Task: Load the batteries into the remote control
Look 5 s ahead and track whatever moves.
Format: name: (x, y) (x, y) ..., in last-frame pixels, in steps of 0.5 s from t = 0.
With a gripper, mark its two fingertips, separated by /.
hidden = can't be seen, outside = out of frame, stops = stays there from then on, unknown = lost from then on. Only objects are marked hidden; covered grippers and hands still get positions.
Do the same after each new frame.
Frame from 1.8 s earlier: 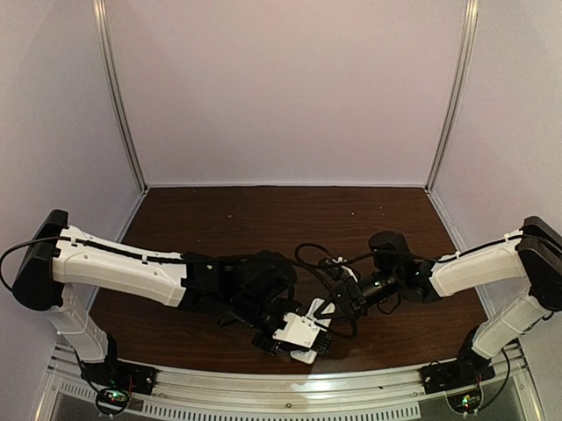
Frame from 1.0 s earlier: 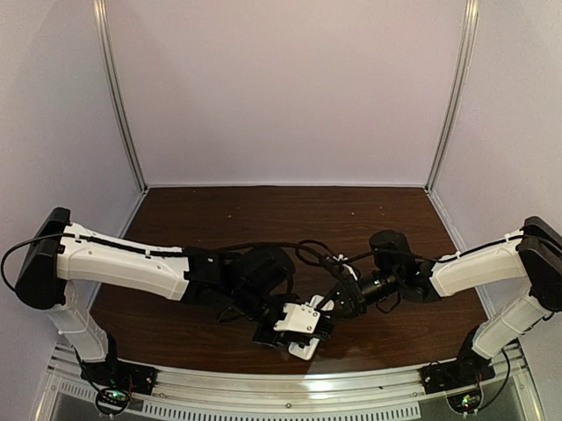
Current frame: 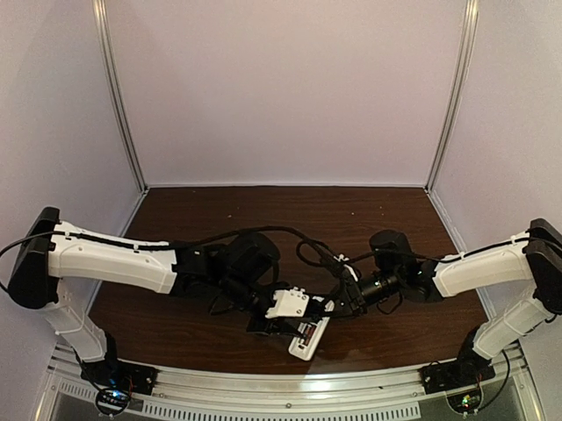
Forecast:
white remote control: (311, 329) (310, 310) (308, 296) (308, 290) (319, 286) (327, 290) (331, 293) (331, 295) (330, 295) (323, 285) (315, 280)
black and copper battery: (306, 333) (303, 316) (300, 302) (300, 295) (311, 291) (318, 296) (323, 299) (324, 301) (323, 302) (314, 289) (307, 285)
purple battery: (234, 305) (234, 305) (234, 305) (234, 305) (234, 305) (234, 305) (234, 305) (234, 305) (234, 304) (258, 253) (298, 265)
robot's left gripper: (306, 323)/(301, 336) (280, 266)/(293, 308) (291, 280)/(305, 306) (293, 281)/(304, 297) (278, 261)/(298, 287) (234, 267)/(253, 279) (226, 296)/(237, 303) (233, 300)/(241, 306) (236, 302)/(238, 304) (258, 251)/(260, 252) (302, 269)/(303, 271)
robot's right gripper: (314, 314)/(316, 315) (314, 296)/(316, 297) (311, 283)/(313, 284) (312, 278)/(314, 279) (325, 275)/(326, 276) (335, 277)/(335, 275) (336, 283)/(337, 281) (336, 284)/(337, 282) (335, 285)/(337, 284) (328, 273)/(330, 273) (322, 268)/(324, 270)

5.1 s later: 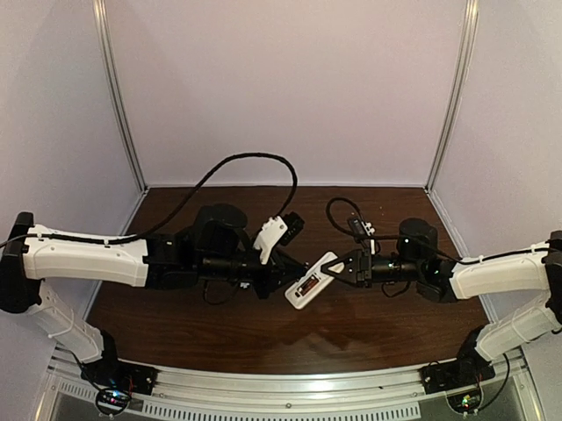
white remote control: (314, 280) (315, 279) (315, 278) (315, 284) (314, 298) (308, 311) (304, 317) stops
black and copper battery: (306, 284) hidden hidden (306, 290) (307, 302) (302, 317) (298, 323) (295, 325) stops
purple battery: (304, 268) (307, 275) (310, 281) (309, 288) (311, 303) (306, 317) (301, 323) (299, 325) (299, 326) stops
robot's left gripper: (303, 270)/(305, 272) (309, 278)/(310, 280) (310, 280)/(311, 282) (307, 277)/(313, 287) (292, 269)/(296, 286) (304, 304)/(302, 317) (309, 310)/(307, 320) (308, 313)/(307, 322) (306, 318)/(306, 321) (307, 322)/(307, 324) (310, 321)/(309, 323)
robot's right gripper: (322, 268)/(324, 270) (321, 265)/(323, 268) (321, 267)/(322, 269) (321, 268)/(322, 271) (321, 284)/(322, 286) (313, 297)/(314, 298) (308, 303)/(309, 304) stops

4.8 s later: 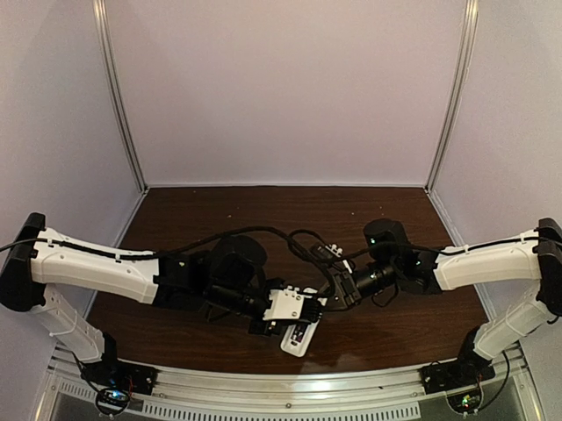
white remote control: (304, 322) (304, 319) (306, 318) (306, 316) (306, 312) (304, 299) (302, 285) (301, 282) stops
black and copper battery: (298, 329) (299, 326) (300, 325) hidden hidden (296, 297) (295, 291) (294, 288) stops
purple battery: (301, 330) (302, 327) (304, 326) (303, 325) hidden (300, 298) (298, 292) (298, 289) stops
robot's left gripper: (309, 322)/(309, 324) (311, 317)/(310, 319) (310, 317)/(309, 320) (309, 313)/(308, 320) (306, 309)/(304, 322) (282, 292)/(282, 324) (259, 245)/(279, 276) (289, 275)/(297, 288) (295, 275)/(302, 284) stops
robot's right gripper: (306, 307)/(307, 308) (306, 303)/(307, 304) (308, 303)/(309, 305) (308, 300)/(309, 302) (307, 299)/(308, 300) (308, 286)/(309, 287) (307, 270)/(308, 270) stops

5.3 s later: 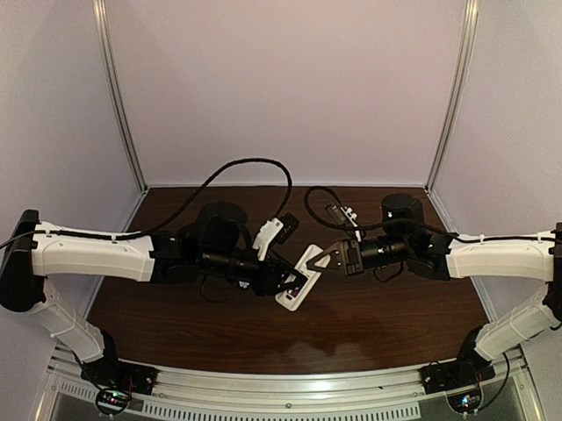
white remote control: (303, 277) (301, 280) (302, 282) (303, 279) (303, 280) (304, 280) (305, 282) (305, 282) (307, 281) (316, 275) (322, 276)
black and copper battery: (296, 283) (294, 285) (295, 289) (296, 285) (296, 285) (297, 286) (298, 287) (298, 287) (300, 286) (309, 280) (315, 282)
purple battery: (299, 284) (298, 287) (299, 289) (299, 286) (299, 286) (300, 287) (301, 289) (301, 288) (303, 287) (312, 281) (318, 283)
robot's left gripper: (298, 273)/(304, 279) (293, 272)/(303, 283) (291, 281)/(299, 293) (291, 282)/(297, 290) (291, 281)/(298, 289) (294, 282)/(301, 288) (295, 280)/(303, 286) (297, 281)/(304, 286) (291, 276)/(304, 283) (256, 236)/(277, 253) (232, 237)/(243, 271)
robot's right gripper: (306, 265)/(308, 265) (306, 268)/(307, 268) (306, 271)/(308, 270) (306, 268)/(308, 267) (307, 268)/(308, 268) (307, 269)/(309, 269) (308, 270)/(310, 269) (308, 270)/(310, 270) (310, 268)/(312, 269) (321, 262)/(323, 263) (327, 264)/(329, 265)

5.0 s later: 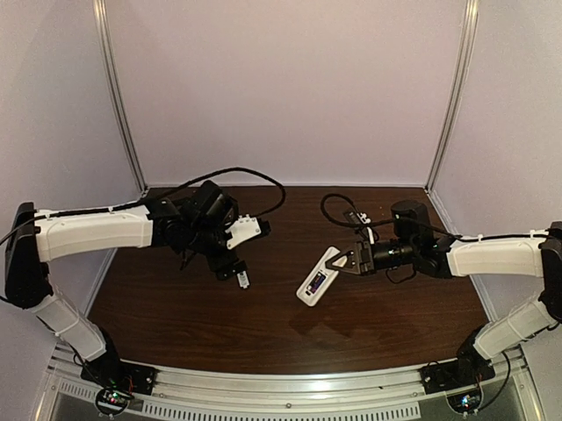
purple battery: (318, 282) (322, 285) (324, 283) (325, 283) (325, 283) (324, 284) (320, 285) (315, 280) (310, 284) stops
white battery cover: (243, 280) (243, 280) (243, 280) (243, 280) hidden hidden hidden (277, 269) (300, 280) (307, 280) (305, 280)
robot's left gripper: (233, 236)/(245, 270) (230, 241)/(247, 261) (237, 273)/(258, 276) (232, 285)/(252, 287) (233, 284)/(251, 285) (233, 279)/(243, 280) (235, 272)/(242, 274) (267, 275)/(272, 280) (289, 282)/(293, 289) (294, 287)/(298, 293) (294, 283)/(298, 289)
robot's right gripper: (327, 264)/(329, 265) (331, 267)/(333, 268) (333, 264)/(335, 265) (334, 266)/(336, 266) (334, 266)/(336, 267) (334, 266)/(335, 267) (332, 270)/(334, 271) (328, 263)/(329, 266) (322, 268)/(323, 271) stops

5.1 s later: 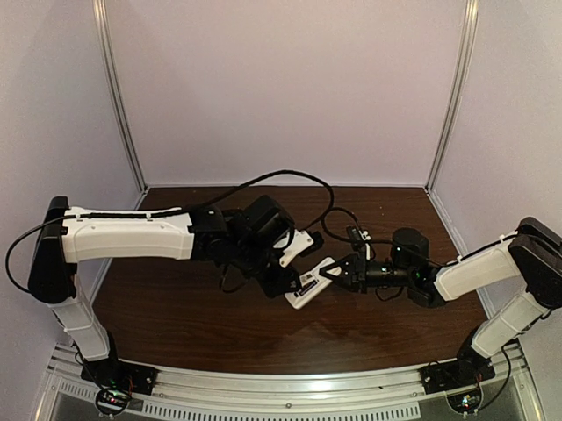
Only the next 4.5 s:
robot's left gripper: (294, 282)/(299, 289) (295, 285)/(299, 291) (297, 286)/(301, 292) (297, 288)/(302, 294) (297, 290)/(301, 296) (299, 288)/(303, 294) (298, 289)/(304, 297) (294, 285)/(307, 301) (289, 271)/(312, 298) (277, 257)/(295, 287)

